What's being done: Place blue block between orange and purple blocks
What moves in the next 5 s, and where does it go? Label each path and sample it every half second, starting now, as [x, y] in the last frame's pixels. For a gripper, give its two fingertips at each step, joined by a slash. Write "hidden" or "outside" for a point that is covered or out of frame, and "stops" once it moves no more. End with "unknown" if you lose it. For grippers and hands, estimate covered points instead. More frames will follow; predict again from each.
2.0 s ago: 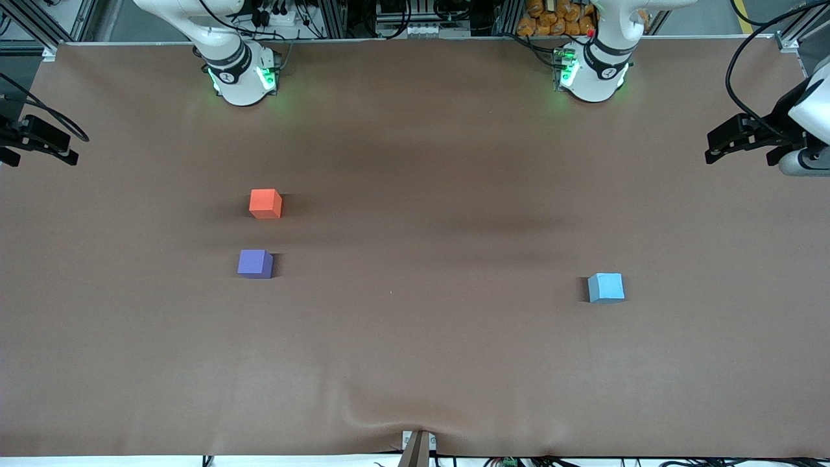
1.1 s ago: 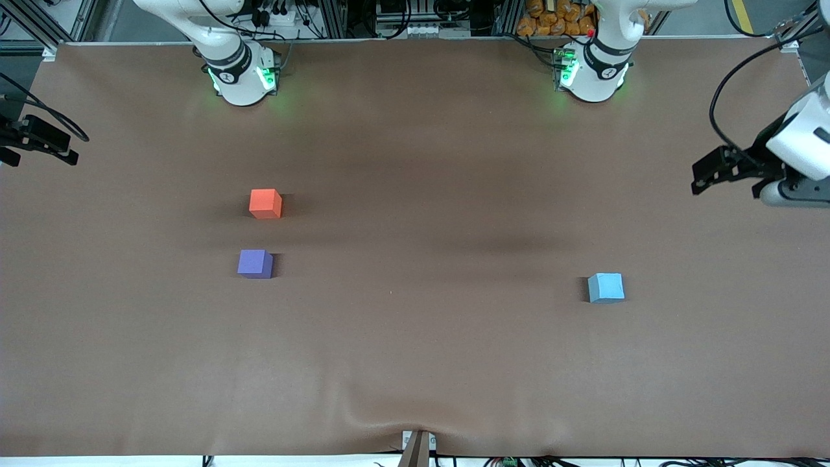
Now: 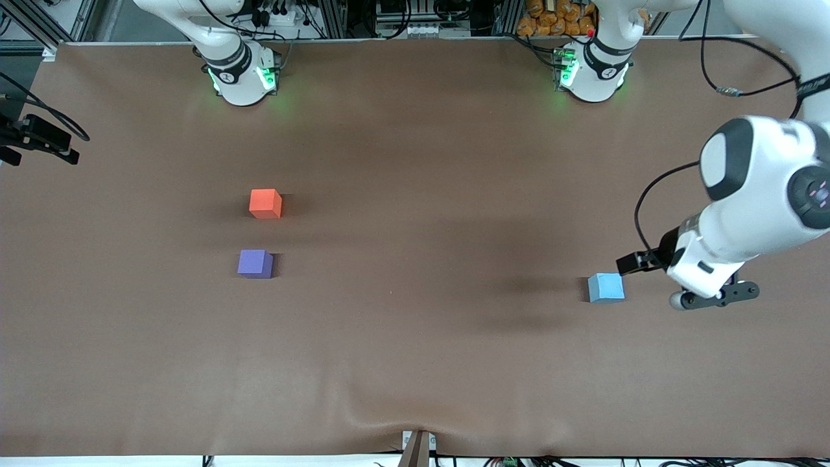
light blue block: [606, 288] [606, 288] [606, 288] [606, 288] [606, 288] [611, 287] [590, 271] [537, 248] hidden hidden hidden
robot's left gripper: [622, 271]/[664, 264] [612, 285]/[647, 270] [601, 283]/[639, 281] [590, 292]/[625, 291] [589, 288]/[614, 288] [601, 297]/[623, 297] [591, 268]/[617, 268] [483, 225]/[506, 225] [406, 215]/[427, 215] [376, 209]/[396, 211] [366, 215]/[400, 218]
robot's right gripper: [21, 161]/[75, 159] [21, 161]/[75, 159] [22, 161]/[76, 159] [22, 161]/[76, 159] [22, 161]/[76, 159] [23, 161]/[77, 159] [23, 161]/[77, 159] [24, 161]/[77, 160] [26, 163]/[79, 161] [29, 165]/[82, 164] [56, 179]/[106, 176]

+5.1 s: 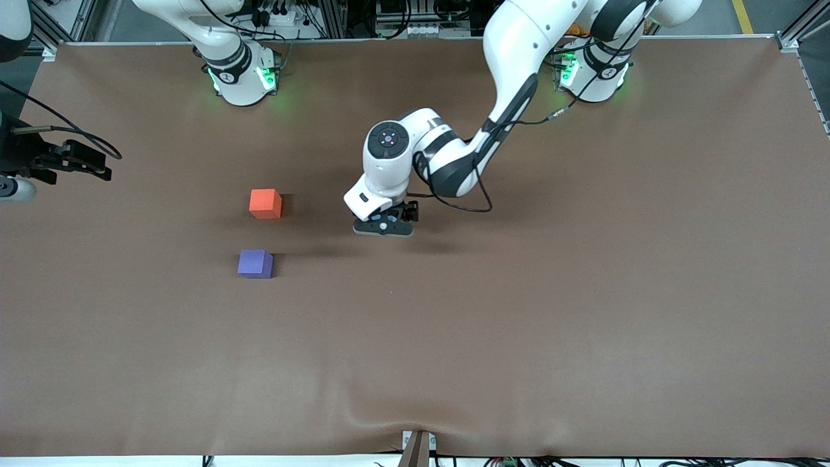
light blue block: hidden [384, 218] [384, 218] [384, 218] [384, 218] [384, 218] [384, 218] [384, 218] [339, 221] [284, 228] [265, 232]
robot's left gripper: [367, 219]/[402, 222] [408, 241]/[449, 239] [543, 237]/[588, 232] [614, 189]/[661, 183] [665, 183]/[714, 182] [693, 150]/[748, 149] [697, 146]/[752, 145] [700, 141]/[756, 144] [696, 141]/[752, 144] stops
robot's right gripper: [58, 179]/[108, 176] [140, 183]/[184, 179] [277, 192]/[320, 192] [352, 207]/[390, 206] [361, 212]/[396, 213] [362, 216]/[396, 218] [366, 214]/[400, 217] [377, 214]/[398, 216] [337, 208]/[357, 212] [264, 217]/[283, 220] [245, 228]/[262, 229]

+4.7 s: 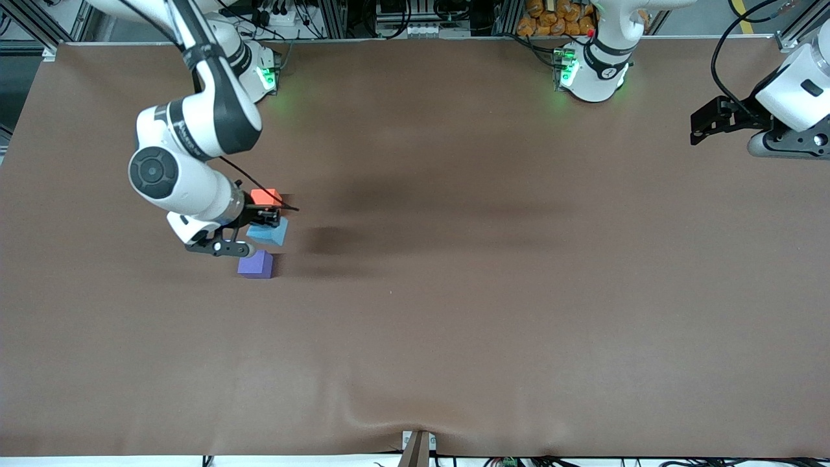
robot's right gripper: [256, 221]/[274, 223] [244, 227]/[262, 228] [237, 227]/[254, 226] [242, 229]/[258, 228] [247, 230]/[263, 230] [242, 230]/[266, 230] [203, 232]/[240, 233] [94, 239]/[137, 242] [22, 200]/[78, 204] [7, 164]/[67, 168] [1, 168]/[61, 169]

